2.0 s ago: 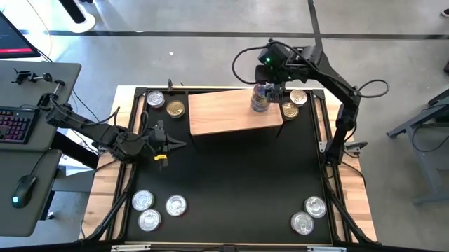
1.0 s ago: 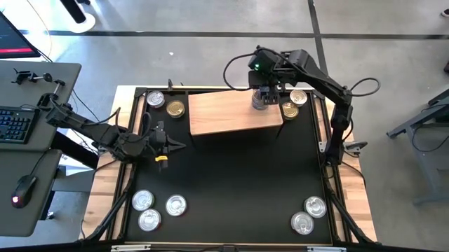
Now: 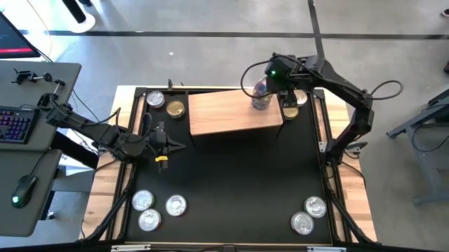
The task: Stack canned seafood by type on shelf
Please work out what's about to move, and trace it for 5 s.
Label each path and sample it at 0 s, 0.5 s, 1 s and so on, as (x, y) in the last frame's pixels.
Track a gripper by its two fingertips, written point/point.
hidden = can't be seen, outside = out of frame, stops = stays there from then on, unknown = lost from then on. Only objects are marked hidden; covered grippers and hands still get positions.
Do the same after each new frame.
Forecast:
right gripper: (283, 106)/(289, 106) (277, 104)/(283, 105) (276, 106)/(281, 106) (274, 105)/(279, 105) (274, 106)/(279, 105) (268, 102)/(275, 102) (262, 98)/(271, 99) (262, 99)/(271, 100) (262, 100)/(271, 101) (260, 105)/(270, 106) (258, 111)/(269, 112)

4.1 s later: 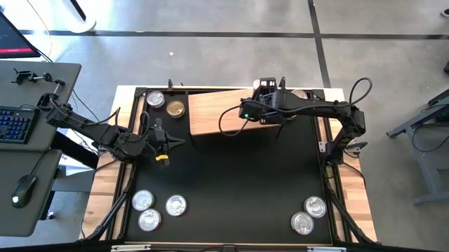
red can with silver lid: (302, 223) (302, 223) (302, 223) (302, 223) (302, 223) (302, 223) (291, 220) (262, 208) (225, 182) (219, 181) (221, 185)
left gripper: (185, 140)/(184, 141) (185, 139)/(184, 140) (185, 137)/(184, 139) (183, 150)/(183, 152) (187, 167)/(186, 168) (203, 191)/(202, 192) (208, 212)/(205, 214) (203, 211)/(200, 216) (196, 200)/(191, 212) (204, 191)/(199, 205) (216, 182)/(211, 198)
right gripper: (262, 100)/(271, 102) (260, 106)/(270, 108) (258, 112)/(269, 114) (253, 148)/(259, 141) (256, 190)/(258, 175) (289, 221)/(287, 205) (289, 229)/(286, 211) (263, 217)/(260, 200) (233, 195)/(232, 176) (236, 193)/(236, 175) (248, 195)/(248, 178)

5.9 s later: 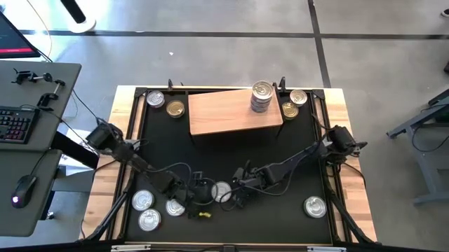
left gripper: (216, 185)/(212, 201) (222, 181)/(219, 198) (221, 177)/(217, 195) (220, 179)/(217, 196) (216, 181)/(214, 197) (211, 182)/(209, 197) (199, 188)/(196, 196) (187, 187)/(186, 190) (187, 185)/(186, 187) (187, 184)/(187, 186) (183, 178)/(183, 180)
right gripper: (229, 200)/(231, 182) (227, 197)/(229, 178) (229, 195)/(231, 176) (225, 195)/(227, 177) (220, 196)/(222, 179) (218, 197)/(219, 179) (217, 197)/(218, 179) (217, 197)/(216, 180) (217, 197)/(215, 180) (217, 198)/(213, 180) (218, 196)/(212, 179)

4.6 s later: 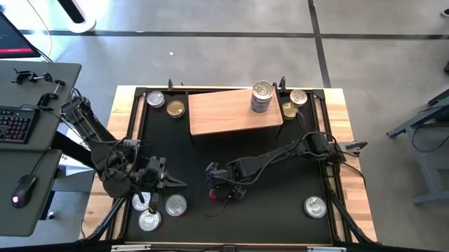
red can with silver lid: (215, 190) (214, 187) (221, 166) (232, 132) (238, 111) (239, 110) stops
red can with silver lid: (176, 205) (176, 205) (176, 205) (176, 205) (176, 205) (176, 205) (176, 205) (176, 205) (177, 205) (178, 206) (186, 205)
left gripper: (187, 184)/(187, 186) (181, 175)/(181, 177) (176, 170)/(175, 173) (174, 173)/(173, 175) (173, 175)/(172, 177) (173, 174)/(173, 176) (173, 173)/(173, 175) (172, 174)/(171, 176) (175, 181)/(172, 186) (181, 190)/(174, 202) (193, 196)/(184, 213)
right gripper: (217, 198)/(213, 181) (218, 196)/(212, 179) (222, 174)/(221, 159) (227, 137)/(237, 128) (230, 115)/(247, 108) (229, 113)/(248, 107) (229, 111)/(249, 105) (228, 112)/(249, 107) (233, 141)/(249, 133) (243, 185)/(248, 174) (251, 221)/(249, 207)

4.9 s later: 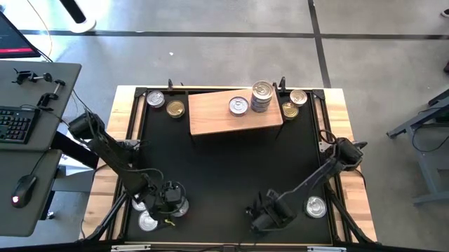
red can with silver lid: (178, 206) (217, 200) (230, 194) (228, 192) (231, 193) (234, 194) (234, 194) (233, 194) (233, 194) (234, 193) (237, 190)
left gripper: (186, 197)/(176, 214) (223, 191)/(216, 209) (225, 184)/(220, 203) (220, 183)/(215, 200) (225, 184)/(220, 200) (226, 186)/(222, 202) (227, 187)/(223, 202) (230, 186)/(226, 201) (233, 186)/(228, 200) (234, 183)/(230, 199) (222, 178)/(218, 192)
right gripper: (250, 220)/(248, 206) (255, 222)/(253, 207) (253, 208)/(251, 192) (241, 195)/(240, 180) (236, 196)/(235, 181) (238, 200)/(237, 184) (238, 202)/(237, 185) (237, 202)/(235, 185) (235, 202)/(233, 185) (236, 201)/(233, 184) (237, 199)/(235, 181)

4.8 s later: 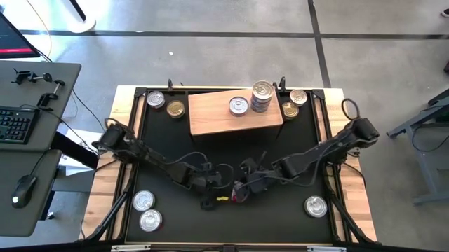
red can with silver lid: (239, 192) (234, 188) (231, 184) hidden hidden hidden (239, 100) stops
left gripper: (228, 181)/(224, 197) (212, 174)/(209, 183) (200, 168)/(197, 171) (201, 168)/(198, 171) (193, 168)/(191, 170) (186, 165)/(184, 167) (181, 161)/(180, 163) (180, 159)/(179, 161) (181, 158)/(179, 160) (184, 155)/(183, 157) (185, 155)/(184, 157)
right gripper: (239, 201)/(237, 183) (234, 197)/(232, 179) (229, 194)/(228, 177) (226, 196)/(229, 180) (225, 194)/(229, 178) (227, 166)/(234, 153) (230, 121)/(244, 114) (230, 103)/(248, 98) stops

